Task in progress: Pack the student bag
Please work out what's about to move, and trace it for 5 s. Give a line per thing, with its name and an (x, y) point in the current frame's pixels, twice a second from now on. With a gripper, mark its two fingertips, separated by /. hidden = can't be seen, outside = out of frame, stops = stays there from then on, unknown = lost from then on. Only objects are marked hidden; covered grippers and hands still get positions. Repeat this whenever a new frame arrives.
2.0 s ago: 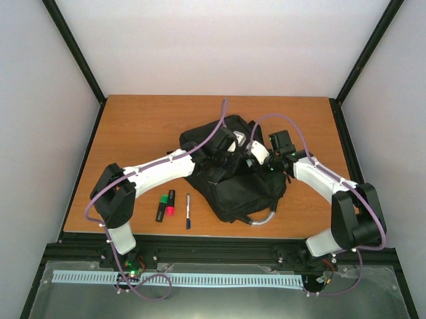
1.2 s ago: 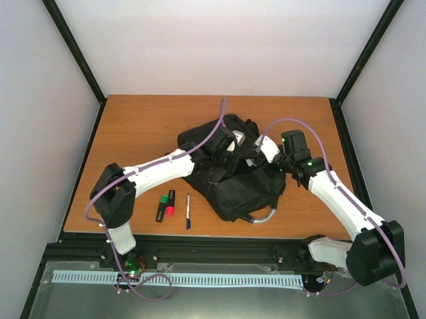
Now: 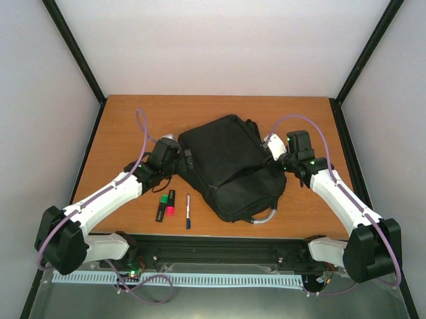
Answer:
black backpack: (233, 168) (241, 166) (252, 165) (266, 169) stops
left gripper: (190, 152)/(192, 166) (202, 140)/(204, 153) (221, 131)/(221, 142) (241, 131)/(240, 144) (219, 143)/(218, 157) (189, 156)/(189, 172) (190, 172)/(188, 187) (193, 190)/(190, 204) (191, 203)/(187, 212) (194, 204)/(189, 213) (202, 207)/(197, 216)
right gripper: (263, 161)/(266, 167) (263, 163)/(266, 168) (263, 163)/(267, 170) (266, 163)/(270, 172) (264, 167)/(270, 175) (261, 171)/(269, 178) (263, 170)/(270, 178) (265, 167)/(272, 177) (272, 163)/(280, 179) stops

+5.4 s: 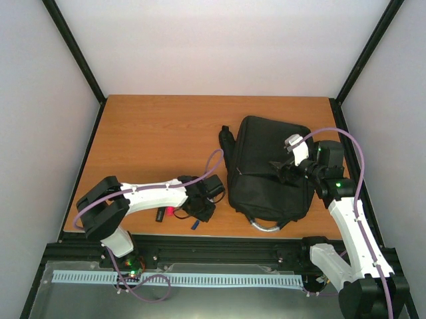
white pen with blue cap: (202, 214) (202, 214) (205, 211) (213, 205) (225, 199) (246, 194) (267, 188) (269, 182) (272, 188) stops
left gripper: (209, 210)/(203, 218) (208, 211)/(202, 220) (210, 209)/(205, 218) (215, 203)/(210, 211) (225, 197)/(221, 205) (246, 191)/(242, 199) (267, 185)/(263, 193) (268, 177)/(264, 186) (257, 180)/(250, 194) (253, 201)/(247, 214) (262, 197)/(256, 210)
right gripper: (270, 163)/(279, 179) (270, 163)/(279, 179) (273, 166)/(280, 180) (279, 173)/(284, 182) (282, 177)/(286, 182) (281, 175)/(284, 180) (279, 173)/(282, 178) (277, 170)/(280, 176) (274, 168)/(277, 174) stops

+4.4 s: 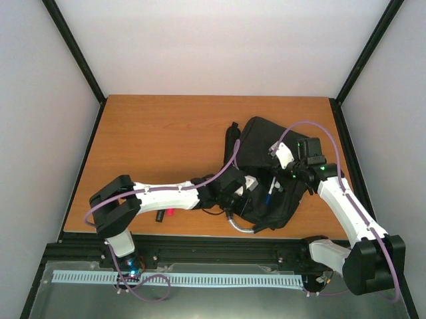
white pen with blue cap: (272, 188) (272, 188) (273, 182) (275, 176) (276, 176) stops
left gripper: (252, 201)/(246, 214) (261, 198)/(254, 211) (271, 190)/(265, 203) (272, 184)/(269, 198) (265, 179)/(263, 193) (245, 171)/(242, 187) (225, 164)/(222, 181) (206, 160)/(203, 177) (191, 164)/(186, 179) (178, 167)/(175, 181) (180, 178)/(177, 191)

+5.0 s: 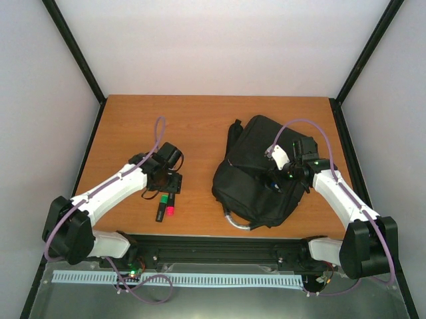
black highlighter with pink cap: (170, 203) (170, 203) (170, 203) (180, 204) (191, 208) hidden hidden hidden hidden (244, 185) (259, 181)
left gripper: (180, 179)/(177, 192) (178, 190)/(171, 199) (178, 194)/(169, 201) (187, 198)/(178, 204) (198, 201)/(190, 208) (200, 207)/(193, 215) (199, 211)/(193, 220) (206, 204)/(199, 213) (219, 192)/(213, 200) (245, 182)/(239, 190) (259, 176)/(253, 185)

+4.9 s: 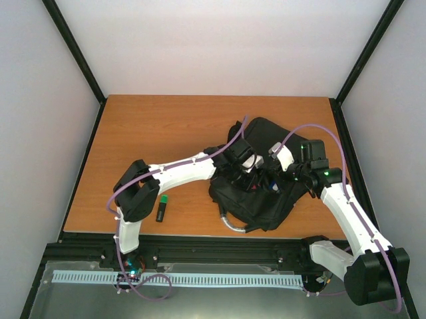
black highlighter with pink cap: (258, 179) (267, 189) (267, 189) (268, 187) (272, 179) (274, 173) (275, 174) (274, 174) (275, 171) hidden (271, 172)
left gripper: (260, 176)/(254, 185) (254, 175)/(246, 189) (256, 198)/(249, 212) (261, 195)/(255, 208) (265, 188)/(261, 202) (265, 184)/(262, 198) (263, 179)/(262, 193) (254, 180)/(256, 194) (259, 180)/(262, 193) (264, 175)/(268, 188) (256, 174)/(258, 189)

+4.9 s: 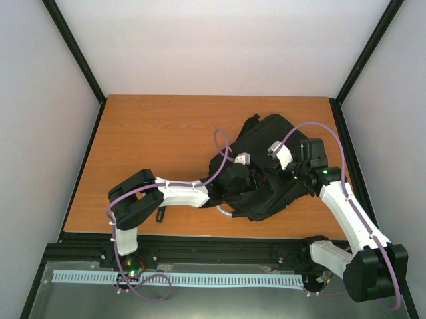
black highlighter with green cap: (162, 208) (162, 208) (162, 208) (162, 208) (162, 208) (162, 208) (166, 208) (181, 210) (198, 213) hidden hidden
left gripper: (255, 173)/(258, 188) (261, 179)/(260, 193) (265, 177)/(265, 191) (228, 181)/(228, 194) (191, 185)/(191, 197) (179, 194)/(173, 205) (175, 201)/(167, 209) (188, 208)/(180, 215) (206, 214)/(198, 222) stops
right gripper: (268, 169)/(272, 174) (268, 169)/(272, 174) (269, 169)/(273, 175) (269, 170)/(273, 175) (268, 170)/(272, 175) (268, 170)/(272, 175) (268, 170)/(272, 175) (268, 170)/(272, 175) (268, 171)/(272, 175) (267, 173)/(271, 178) (260, 178)/(267, 187)

